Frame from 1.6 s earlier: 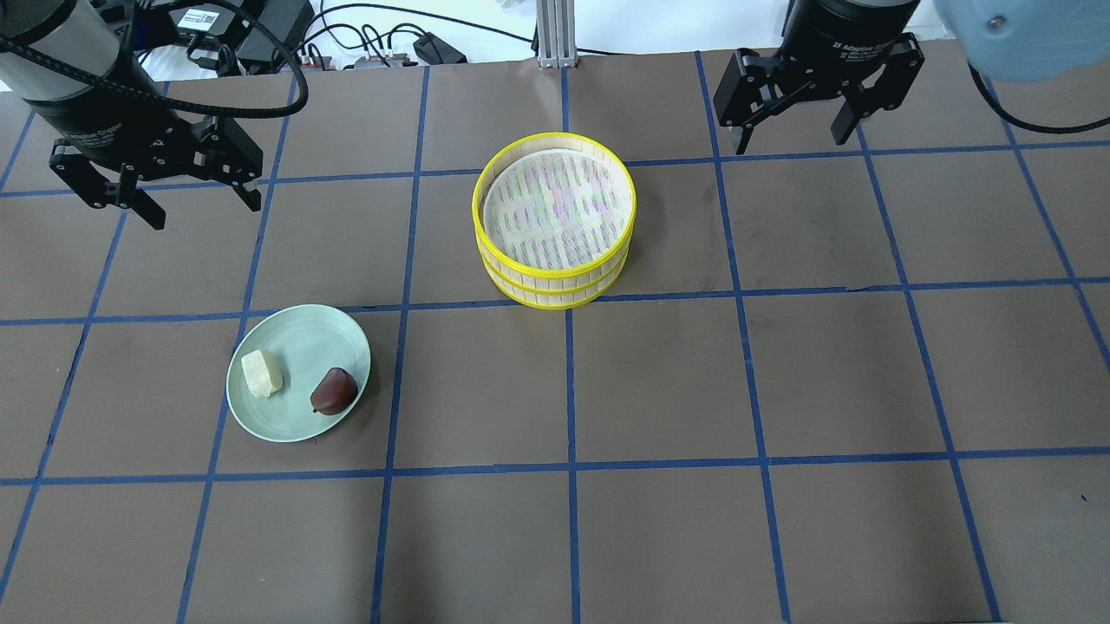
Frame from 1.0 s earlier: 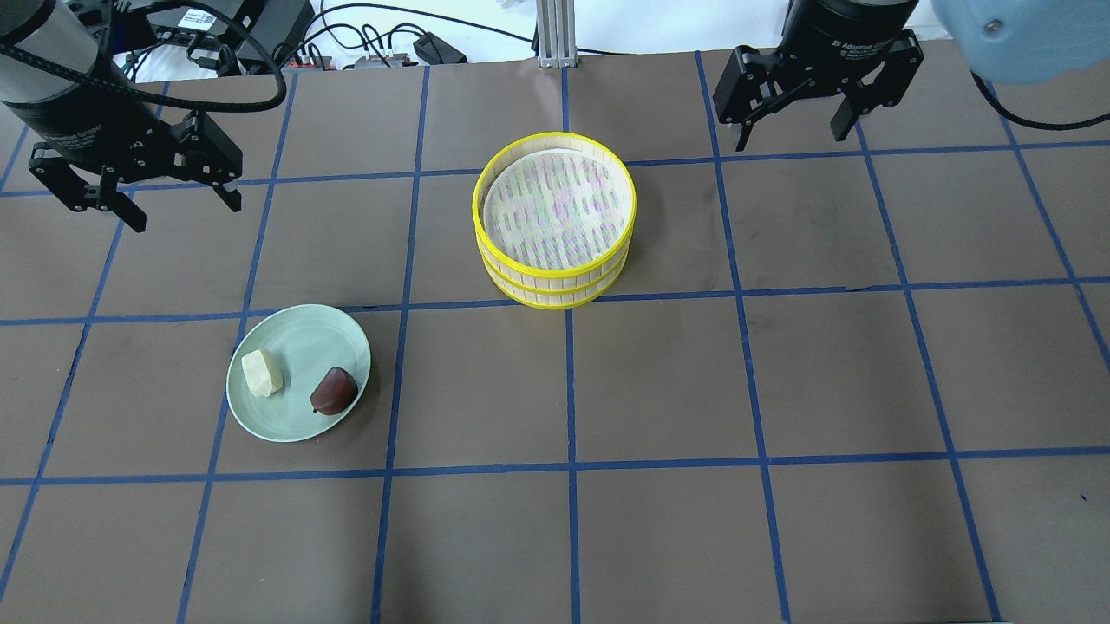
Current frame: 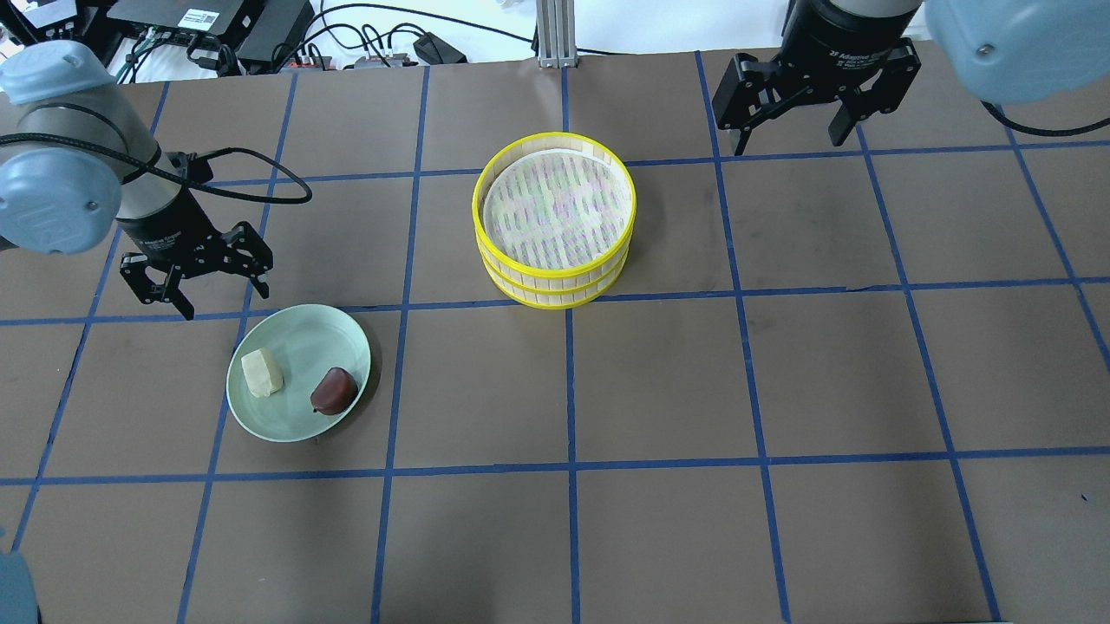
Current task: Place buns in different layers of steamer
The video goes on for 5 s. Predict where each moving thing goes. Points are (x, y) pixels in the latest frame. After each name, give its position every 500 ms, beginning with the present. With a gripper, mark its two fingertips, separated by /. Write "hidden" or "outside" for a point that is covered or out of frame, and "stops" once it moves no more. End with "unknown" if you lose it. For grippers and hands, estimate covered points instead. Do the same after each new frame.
white bun: (262, 373) (262, 373) (262, 373) (262, 373) (262, 373) (263, 373) (266, 373) (261, 361) (240, 309) (220, 253) (235, 232)
robot's left gripper: (196, 314)/(265, 295) (209, 347)/(275, 330) (216, 356)/(281, 340) (223, 360)/(287, 344) (230, 362)/(291, 347) (239, 369)/(296, 353) (252, 368)/(291, 357) (266, 354)/(273, 352) (238, 301)/(244, 299) (220, 238)/(225, 237) (228, 219)/(233, 217)
robot's right gripper: (739, 147)/(829, 139) (739, 147)/(829, 140) (739, 147)/(829, 139) (722, 136)/(808, 128) (708, 138)/(792, 130) (707, 143)/(791, 134) (695, 134)/(776, 127) (639, 147)/(709, 142) (613, 175)/(676, 173) (605, 194)/(660, 193) (624, 202)/(646, 201)

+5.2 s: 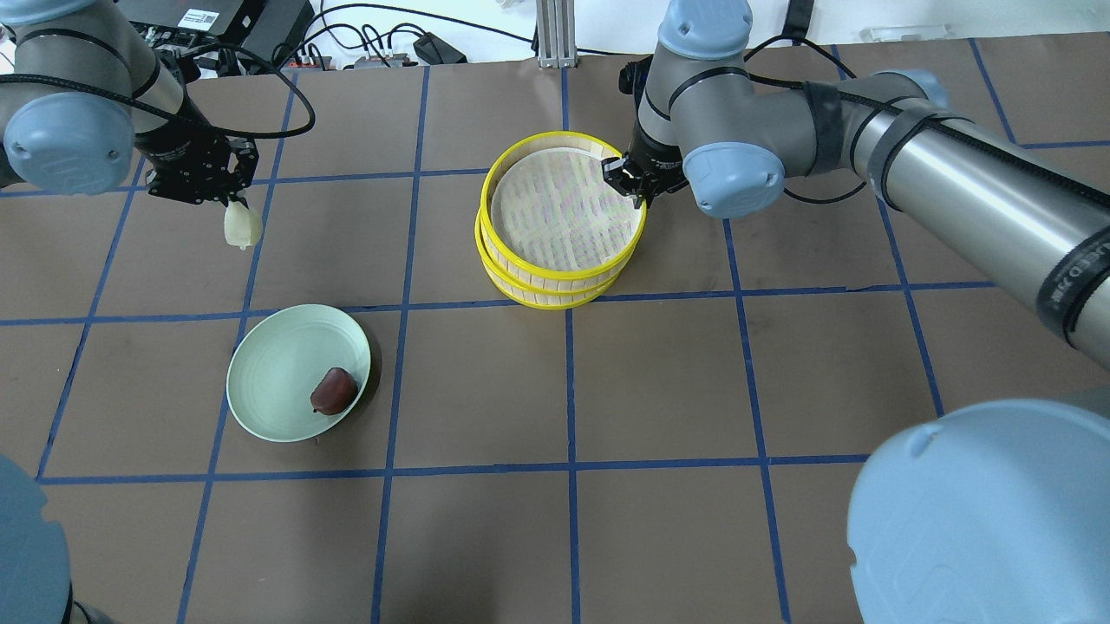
white bun: (241, 224) (298, 194) (410, 170) (455, 185) (499, 201) (539, 207) (564, 194) (565, 194) (565, 194) hidden hidden
yellow-rimmed steamer layer: (562, 211) (599, 192) (701, 173) (724, 175) (747, 177) (763, 179) (763, 179) (765, 176) (762, 169) (693, 173) (604, 182)
robot's left gripper: (238, 210)/(243, 208) (294, 179)/(298, 177) (406, 154)/(410, 152) (498, 158)/(502, 156) (522, 184)/(528, 180) (491, 190)/(539, 160) (376, 202)/(437, 179) (250, 240)/(318, 219) (232, 293)/(302, 284) (278, 339)/(342, 336) (290, 355)/(349, 357)
robot's right gripper: (638, 201)/(644, 201) (677, 179)/(683, 179) (780, 156)/(785, 155) (834, 155)/(840, 154) (839, 157)/(845, 157) (840, 157)/(846, 156) (840, 157)/(846, 156) (841, 154)/(847, 153) (841, 151)/(847, 150) (780, 157)/(786, 157) (683, 182)/(690, 183)

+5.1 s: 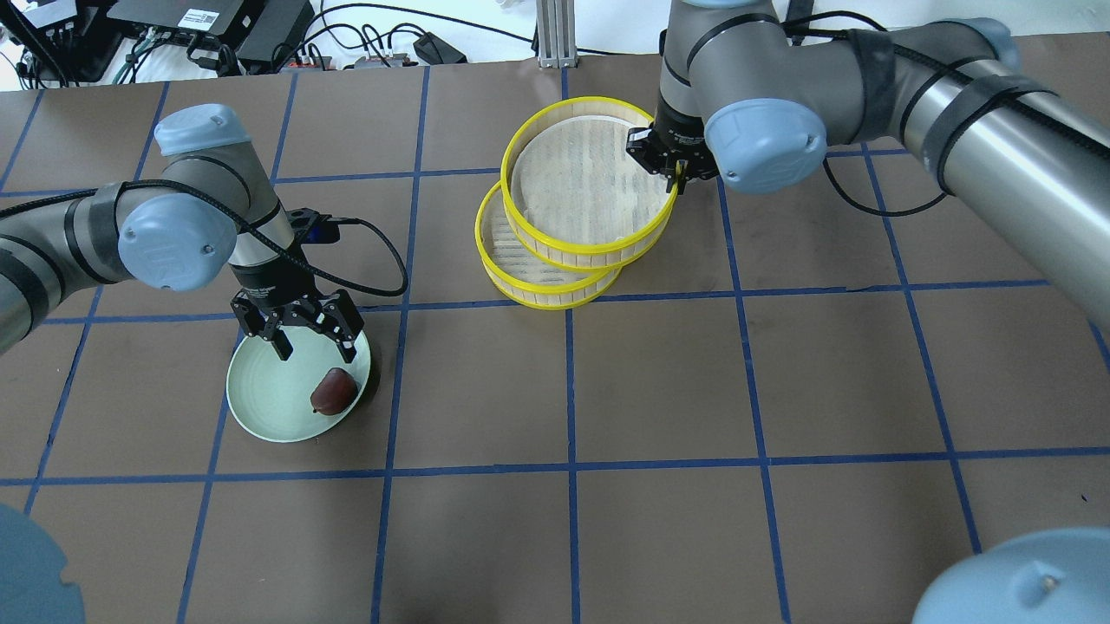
dark brown bun: (333, 392) (333, 392) (333, 392) (333, 392) (332, 392) (332, 393) (330, 391) (325, 382) (311, 347) (286, 287) (272, 251)
yellow-rimmed steamer layer: (588, 184) (564, 202) (553, 210) stops
robot's left gripper: (291, 356)/(350, 358) (306, 364)/(361, 367) (305, 366)/(362, 368) (303, 376)/(354, 378) (306, 381)/(347, 383) (309, 382)/(350, 384) (311, 383)/(349, 384) (327, 380)/(335, 380) (308, 331)/(315, 331) (285, 271)/(291, 271) (274, 242)/(279, 242)
robot's right gripper: (675, 185)/(681, 186) (643, 208)/(648, 209) (630, 220)/(636, 221) stops

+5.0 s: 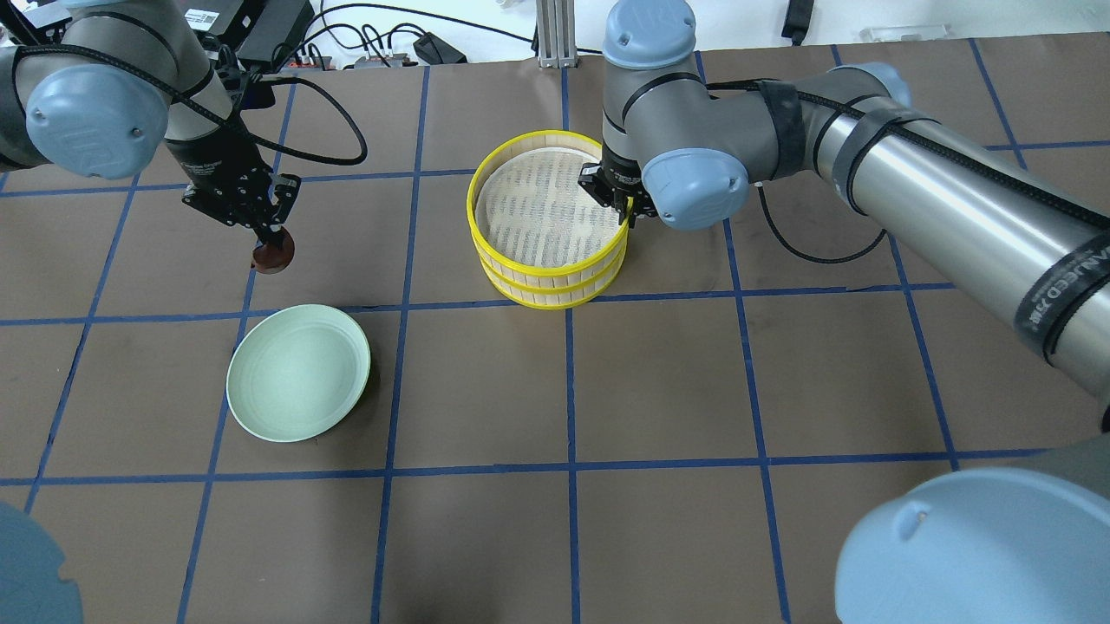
dark brown bun: (272, 251) (274, 250) (275, 250) (276, 250) (277, 251) (278, 252) (280, 254) (280, 257) (281, 258) (287, 246) (339, 211)
robot's left gripper: (274, 243)/(279, 243) (275, 241)/(280, 241) (276, 241)/(281, 240) (276, 241)/(282, 241) (278, 242)/(283, 242) (278, 244)/(284, 243) (280, 246)/(285, 246) (281, 248)/(286, 248) (281, 250)/(286, 250) (285, 238)/(290, 237) (363, 182)/(368, 181)
robot's right gripper: (626, 219)/(631, 220) (625, 210)/(630, 211) (625, 213)/(631, 215) (627, 220)/(633, 222) (627, 219)/(632, 221) (627, 220)/(632, 221) (626, 221)/(632, 222) (620, 222)/(627, 224) (615, 220)/(629, 225) (605, 180)/(672, 196) (692, 153)/(775, 163)

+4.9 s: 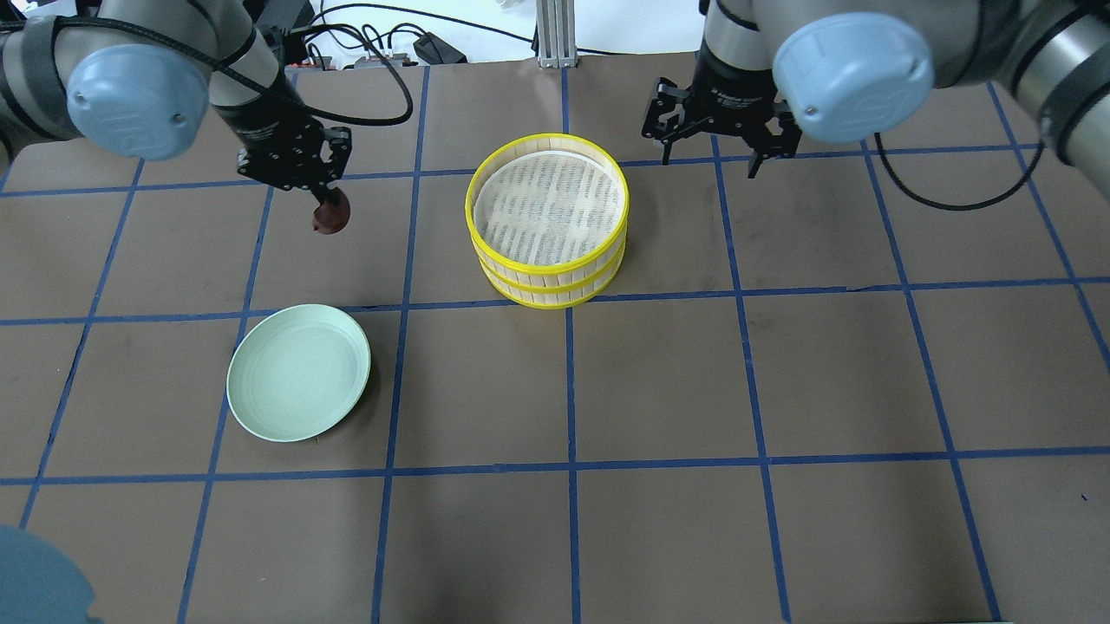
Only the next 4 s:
dark brown bun: (331, 211) (411, 203) (491, 195) (523, 191) stops
robot's left gripper: (351, 189)/(356, 188) (458, 144)/(462, 142) (513, 160)/(518, 158) (516, 180)/(546, 159) (451, 174)/(513, 144) (265, 180)/(341, 165) (217, 215)/(299, 204) (204, 228)/(290, 217) (196, 231)/(285, 220)
robot's right gripper: (685, 154)/(766, 166) (746, 154)/(843, 148) (761, 161)/(859, 151) (766, 154)/(864, 145) (766, 151)/(864, 142) stops

